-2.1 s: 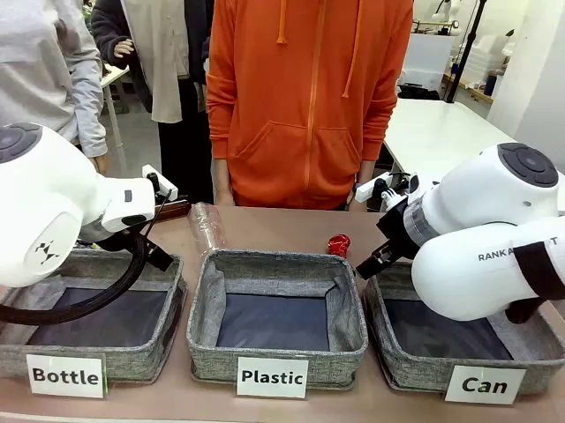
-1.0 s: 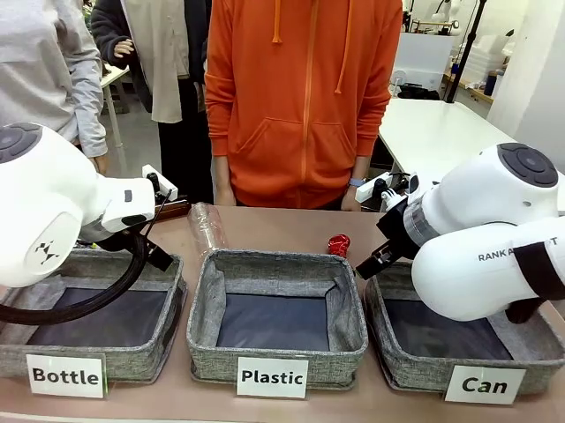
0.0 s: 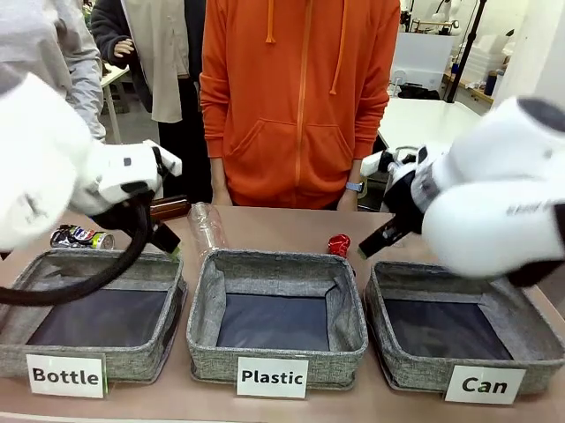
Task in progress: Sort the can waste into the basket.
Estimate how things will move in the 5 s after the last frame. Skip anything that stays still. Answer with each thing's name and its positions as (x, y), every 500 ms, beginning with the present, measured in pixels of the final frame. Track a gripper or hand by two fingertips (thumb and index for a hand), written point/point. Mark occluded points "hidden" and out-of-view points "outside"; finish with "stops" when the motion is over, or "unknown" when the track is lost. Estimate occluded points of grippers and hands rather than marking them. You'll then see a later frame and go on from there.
brown glass bottle: hidden (464, 212) (464, 212) (464, 212) (464, 212) (438, 197) (367, 173) (309, 164) (262, 176) (122, 244) (103, 300)
left gripper: (178, 257)/(153, 255) (147, 225)/(111, 225) outside outside outside outside outside (44, 169)/(22, 178) (49, 182)/(27, 183) (29, 190)/(3, 193) outside
right gripper: (360, 253)/(366, 257) (391, 218)/(418, 217) outside outside outside outside outside outside outside outside outside
hand of person in orange on the left: (230, 212)/(223, 225) (230, 212)/(223, 225) (231, 212)/(224, 225) (231, 212)/(224, 225) (231, 212)/(224, 225) (231, 212)/(224, 225) (238, 210)/(230, 222) (262, 187)/(253, 204) (266, 162)/(252, 185) (145, 234)/(106, 238) (122, 286)/(80, 300)
hand of person in orange on the right: (339, 215)/(344, 226) (340, 215)/(345, 226) (343, 214)/(349, 226) (367, 210)/(378, 215) (452, 204)/(473, 188) (435, 198)/(455, 191) (359, 168)/(368, 174) (306, 153)/(290, 178) (305, 158)/(286, 192) (329, 210)/(336, 219) (334, 209)/(339, 219)

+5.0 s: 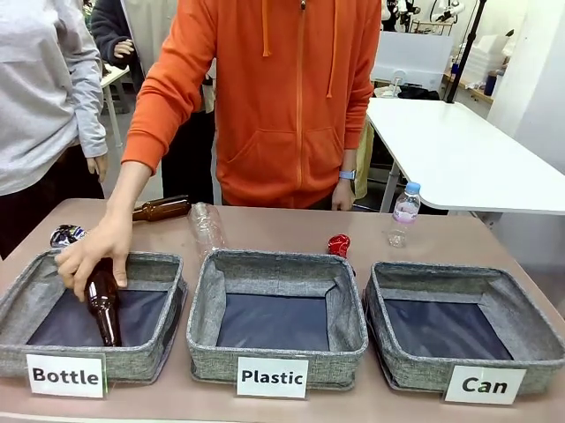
brown glass bottle: (103, 300) (100, 303) (78, 311) (66, 316) stops
brown glass bottle: (157, 210) (157, 210) (157, 210) (157, 210) (157, 210) (157, 210) (162, 201) (171, 187) (179, 173) (156, 216) (132, 259)
hand of person in orange on the left: (122, 286)/(80, 300) (150, 235)/(117, 243) (194, 207)/(178, 215) (212, 205)/(204, 216) (214, 193)/(208, 204) (217, 180)/(212, 192) (207, 173)/(201, 189) (190, 169)/(179, 190) (172, 166)/(158, 191) (161, 205)/(136, 233) (149, 244)/(115, 274)
hand of person in orange on the right: (334, 209)/(339, 219) (327, 212)/(332, 222) (313, 214)/(319, 225) (309, 214)/(316, 226) (314, 215)/(321, 227) (319, 216)/(326, 227) (322, 216)/(329, 228) stops

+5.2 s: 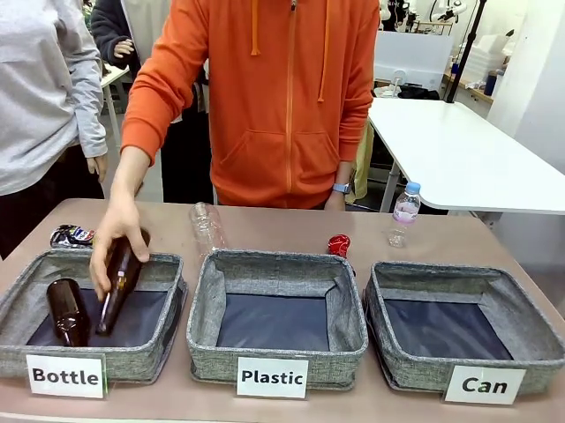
brown glass bottle: (123, 277) (122, 310) (107, 315) (103, 315) stops
small water bottle with blue cap: (403, 216) (403, 216) (403, 216) (403, 216) (403, 216) (403, 216) (403, 216) (403, 216) (403, 216) (403, 216) (384, 204)
left gripper: outside outside outside outside (39, 204)/(55, 186) (50, 219)/(67, 199) (62, 235)/(79, 212) (71, 249)/(89, 225) (74, 257)/(90, 235) (76, 256)/(89, 238) (79, 251)/(87, 237)
hand of person in orange on the left: (145, 259)/(106, 291) (141, 275)/(134, 308) (181, 204)/(181, 222) (211, 194)/(207, 205) (206, 210)/(199, 220) (205, 210)/(198, 221) (205, 211)/(198, 222) (207, 211)/(200, 223) (218, 211)/(210, 224) (222, 213)/(215, 225) (222, 213)/(215, 226)
hand of person in orange on the right: (326, 215)/(332, 226) (324, 214)/(331, 226) (319, 216)/(325, 227) (313, 216)/(319, 227) (310, 213)/(316, 225) (312, 213)/(318, 225) (314, 213)/(320, 225) (317, 213)/(324, 223) (329, 210)/(337, 216) (376, 203)/(407, 216) (379, 201)/(387, 209)

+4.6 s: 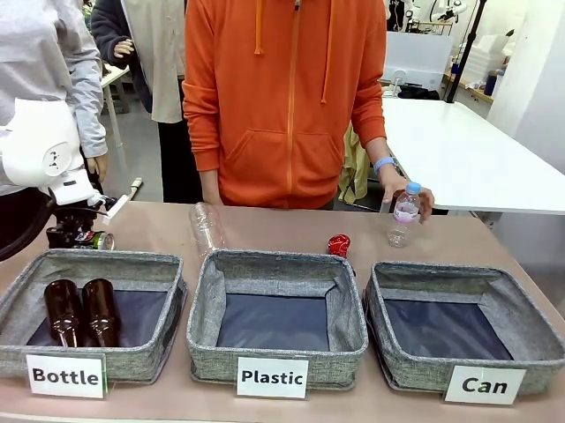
small water bottle with blue cap: (403, 216) (380, 202) (341, 190) (312, 210) (296, 279) (269, 324) (255, 338) stops
crushed black Pepsi can: (82, 239) (81, 237) (76, 224) (51, 200) (15, 224) (12, 235) (53, 232) (91, 224) (210, 194) (393, 206) (436, 247)
left gripper: (77, 256)/(88, 239) (79, 250)/(87, 236) (79, 235)/(84, 223) (61, 213)/(63, 198) (25, 247)/(21, 228) (24, 259)/(18, 239) (65, 254)/(60, 233) (105, 244)/(101, 221) (217, 214)/(221, 193) (403, 220)/(400, 199) (450, 262)/(442, 242)
hand of person in orange on the left: (222, 213)/(215, 226) (222, 213)/(215, 226) (222, 213)/(215, 226) (219, 210)/(212, 222) (217, 205)/(207, 216) (216, 205)/(208, 217) (215, 208)/(207, 219) (212, 210)/(205, 222) (205, 211)/(198, 223) (200, 211)/(194, 223) outside
hand of person in orange on the right: (387, 201)/(424, 216) (377, 201)/(378, 207) (353, 197)/(327, 195) (324, 212)/(297, 212) (307, 284)/(277, 282) (312, 295)/(272, 291) (327, 248)/(286, 245) (317, 190)/(305, 181) (320, 214)/(325, 226) (313, 212)/(319, 224) outside

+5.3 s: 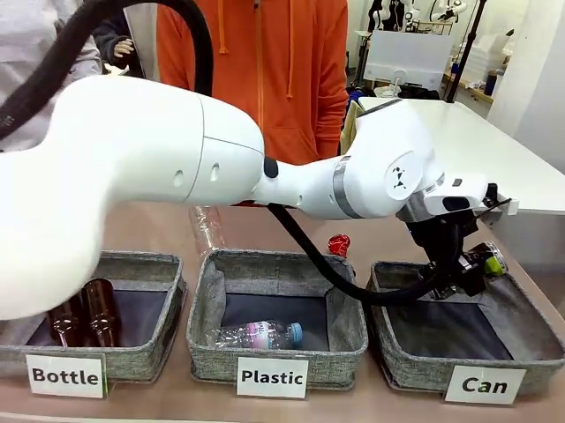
small water bottle with blue cap: (253, 338) (253, 338) (253, 338) (253, 338) (253, 338) (253, 338) (253, 338) (258, 339) (267, 341) (288, 344) (288, 344)
large clear plastic bottle: (208, 234) (208, 234) (208, 234) (208, 234) (210, 234) (227, 213) (242, 195) (258, 235) (279, 306) (278, 315) (278, 315)
crushed black Pepsi can: (463, 271) (472, 288) (477, 312) (475, 323) stops
left gripper: (478, 287)/(467, 268) (488, 296)/(471, 278) (498, 301)/(464, 286) (519, 296)/(480, 280) (478, 259)/(441, 249) (355, 186)/(327, 192) (142, 143)/(139, 175) outside outside outside outside
right gripper: outside outside outside outside outside outside (555, 190)/(549, 246) (541, 186)/(534, 245) (518, 179)/(508, 242) (519, 179)/(508, 242) (474, 193)/(485, 243)
hand of person in orange on the left: outside outside outside (243, 204)/(236, 212) (233, 221)/(220, 231) (232, 199)/(219, 221) (232, 176)/(237, 214) (243, 192)/(245, 233) (265, 221)/(244, 257) (264, 208)/(251, 246) (238, 208)/(228, 234)
hand of person in orange on the right: outside outside outside (335, 217)/(341, 227) (336, 217)/(341, 227) (336, 217)/(341, 227) (335, 217)/(340, 227) (334, 216)/(340, 227) (334, 216)/(339, 227) (331, 216)/(337, 227) (320, 216)/(326, 227)

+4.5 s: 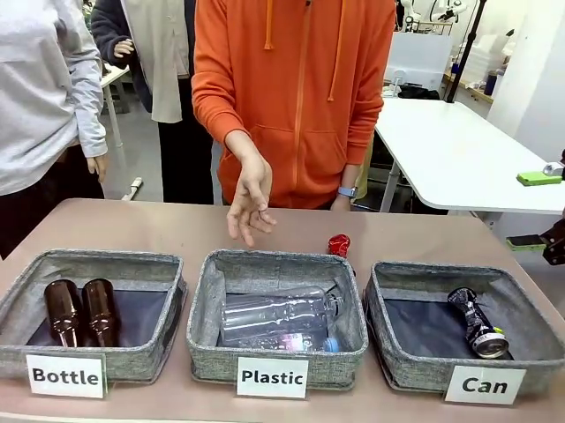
right gripper: (519, 179)/(508, 242) (474, 193)/(485, 243) (429, 206)/(462, 244) (390, 216)/(431, 241) (377, 219)/(418, 241) (325, 223)/(370, 240) (325, 244)/(369, 255) (328, 256)/(366, 265) (333, 258)/(363, 265) (338, 261)/(359, 265) (343, 261)/(356, 263)
hand of person in orange on the left: (264, 208)/(251, 246) (238, 208)/(228, 234) (213, 209)/(206, 221) (204, 210)/(197, 222) (199, 211)/(192, 223) (196, 212)/(189, 224) (205, 212)/(198, 224) (230, 211)/(223, 224) stops
hand of person in orange on the right: (331, 216)/(337, 227) (320, 216)/(326, 227) (309, 216)/(315, 227) (306, 215)/(313, 226) (306, 214)/(313, 226) (309, 214)/(315, 226) (313, 216)/(320, 227) outside outside outside outside

